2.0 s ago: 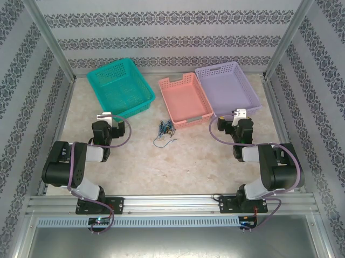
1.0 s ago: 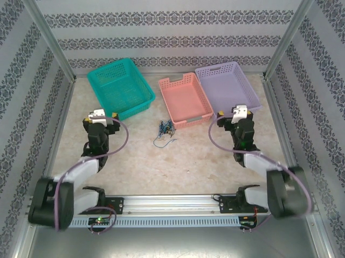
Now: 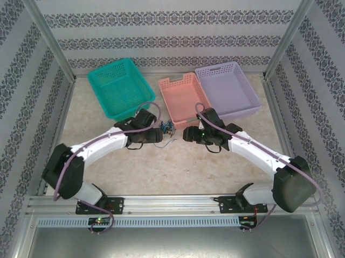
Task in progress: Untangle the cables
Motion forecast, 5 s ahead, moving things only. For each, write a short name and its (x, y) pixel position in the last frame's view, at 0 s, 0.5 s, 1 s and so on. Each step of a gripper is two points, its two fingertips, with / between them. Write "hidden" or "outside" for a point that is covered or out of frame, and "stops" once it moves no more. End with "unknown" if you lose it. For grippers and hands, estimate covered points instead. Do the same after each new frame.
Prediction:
black cable: (167, 130) (162, 135) (158, 141) (156, 145) (161, 143) (166, 141) (166, 139) (164, 138) (158, 137) (146, 133) (128, 129)
blue cable: (164, 135) (161, 142) (158, 149) (157, 154) (163, 152) (169, 151) (182, 149) (193, 147) (191, 148) (195, 147) (206, 143)
tangle of blue, black and yellow cables: (167, 129) (163, 134) (159, 140) (158, 144) (169, 143) (180, 143) (191, 141) (202, 139) (206, 138) (210, 139) (219, 137)
robot's left gripper: (145, 137)/(159, 136) (157, 132)/(163, 132) (153, 142)/(153, 142) (151, 153)/(151, 153) (144, 149)/(144, 149) (146, 143)/(146, 143) (133, 138)/(133, 138) (119, 137)/(119, 137) (118, 136)/(119, 136) (112, 123)/(112, 122) (118, 124)/(118, 124)
robot's right gripper: (186, 136)/(197, 138) (189, 137)/(199, 140) (182, 145)/(191, 147) (154, 146)/(162, 147) (174, 142)/(174, 142) (190, 142)/(190, 142) (214, 137)/(214, 138) (226, 137)/(226, 137) (230, 132)/(231, 132) (232, 137)/(232, 137) (230, 136)/(230, 136)

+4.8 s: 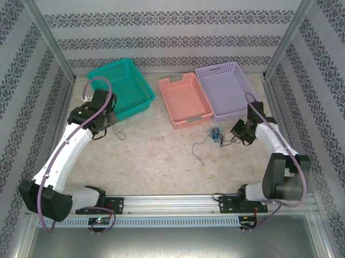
black cable: (118, 131) (143, 127) (157, 136) (151, 146) (147, 150) (147, 151) (148, 151) (155, 154) (163, 159) (165, 160) (167, 162)
tangle of blue, black and yellow cables: (222, 137) (215, 137) (212, 137) (210, 140) stops
robot's left gripper: (106, 120)/(106, 120) (125, 123)/(125, 123) (143, 131)/(143, 131) (127, 150)/(127, 150) (119, 158)/(119, 158) (118, 160)/(118, 160) (118, 160)/(119, 160) (121, 158)/(131, 151) (151, 135)/(159, 133) (167, 142)/(175, 142) (172, 140)/(172, 140)
robot's right gripper: (236, 135)/(237, 135) (223, 135)/(229, 138) (204, 130)/(212, 132) (170, 137)/(178, 136) (154, 137)/(161, 134) (150, 144)/(157, 140) (159, 140)/(160, 140) (178, 147)/(178, 147) (186, 152)/(186, 152) (190, 154)/(190, 154) (191, 155)/(192, 155)

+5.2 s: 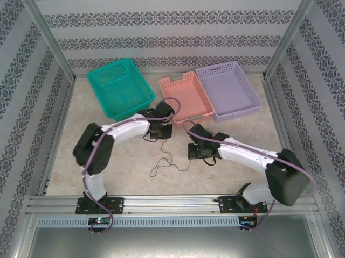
teal plastic basket: (121, 89) (121, 89) (121, 89) (121, 89) (121, 89) (123, 102) stops
black cable: (167, 162) (160, 144) (152, 126) (137, 108) (149, 113) (143, 127) (133, 116) (123, 104) (120, 108) (123, 114) (124, 115)
robot's left gripper: (166, 136)/(167, 136) (97, 102)/(98, 102) (95, 92)/(95, 92) (105, 67)/(105, 67) (137, 91)/(137, 91) (137, 121)/(137, 121) (126, 97)/(126, 97) (107, 52)/(107, 51) (114, 64)/(115, 64) (122, 80)/(122, 80) (129, 85)/(143, 78)
robot's right gripper: (193, 153)/(193, 153) (247, 135)/(247, 135) (232, 118)/(232, 118) (174, 95)/(175, 95) (162, 85)/(162, 85) (162, 85)/(162, 85) (154, 77)/(154, 77) (135, 72)/(135, 72) (129, 103)/(136, 106) (158, 88)/(167, 91) (209, 120)/(215, 124)

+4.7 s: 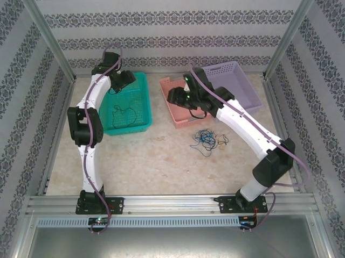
blue cable: (203, 144) (203, 144) (203, 144) (195, 143) (182, 140) (167, 135) (152, 128) hidden (167, 115) (180, 131) (177, 152)
tangle of blue, black and yellow cables: (209, 141) (209, 141) (209, 141) (209, 140) (210, 139) (215, 138) (223, 137) (219, 139) (216, 141) stops
robot's left gripper: (123, 87)/(132, 81) (142, 89)/(153, 84) (175, 153)/(184, 146) (193, 151)/(196, 148) (175, 140)/(175, 140) (140, 126)/(140, 126) (116, 119)/(116, 119) (119, 112)/(120, 111) (158, 101)/(159, 100) (179, 110)/(179, 110) (159, 154)/(159, 154)
robot's right gripper: (170, 97)/(179, 100) (219, 133)/(225, 139) (212, 140)/(217, 146) (211, 140)/(215, 145) (217, 145)/(217, 146) (226, 143)/(226, 143) (234, 142)/(235, 142) (232, 140)/(233, 141) (223, 134)/(232, 138) (219, 126)/(227, 131) (198, 149)/(204, 154)

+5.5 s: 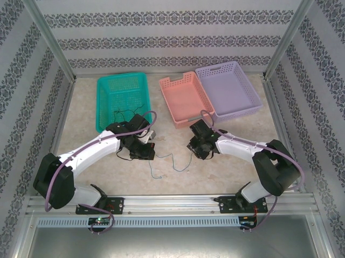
blue cable: (169, 164) (184, 144) (198, 123) (213, 103) (227, 92) (234, 86) (230, 88) (223, 91) (217, 91) stops
robot's left gripper: (153, 159)/(153, 159) (153, 158)/(153, 158) (169, 150)/(171, 151) (171, 135)/(182, 136) (156, 120)/(168, 120) (149, 117)/(162, 117) (145, 115)/(159, 115) (147, 116)/(161, 116) (148, 117)/(163, 116) (159, 133)/(166, 132) (161, 141)/(167, 140)
robot's right gripper: (190, 149)/(194, 152) (201, 133)/(201, 133) (219, 83)/(219, 83) (224, 65)/(225, 65) (251, 28)/(251, 29) (256, 31)/(256, 32) (256, 41)/(256, 41) (228, 71)/(229, 73) (232, 64)/(239, 72) (222, 121)/(228, 127) (229, 133)/(232, 141)

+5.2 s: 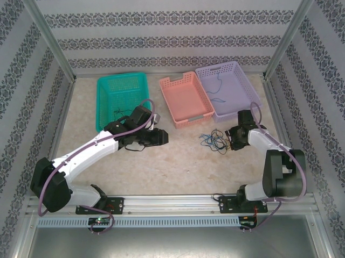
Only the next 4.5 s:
tangle of blue, black and yellow cables: (216, 141) (205, 142) (193, 144) (188, 144) (188, 145) (188, 145) (188, 146) (183, 147) (173, 147) (163, 148)
robot's left gripper: (161, 142)/(168, 141) (160, 142)/(169, 141) (164, 149)/(175, 147) (171, 147)/(180, 146) (179, 144)/(188, 143) (181, 143)/(190, 141) (182, 145)/(191, 143) (180, 144)/(180, 144) (157, 151)/(158, 151) (150, 154)/(150, 154)
robot's right gripper: (228, 136)/(230, 144) (204, 143)/(204, 143) (190, 146)/(190, 146) (202, 151)/(207, 152) (198, 156)/(205, 156) (198, 158)/(205, 159) (202, 158)/(203, 158) (211, 147)/(211, 147) (236, 128)/(236, 128) (238, 118)/(239, 118)

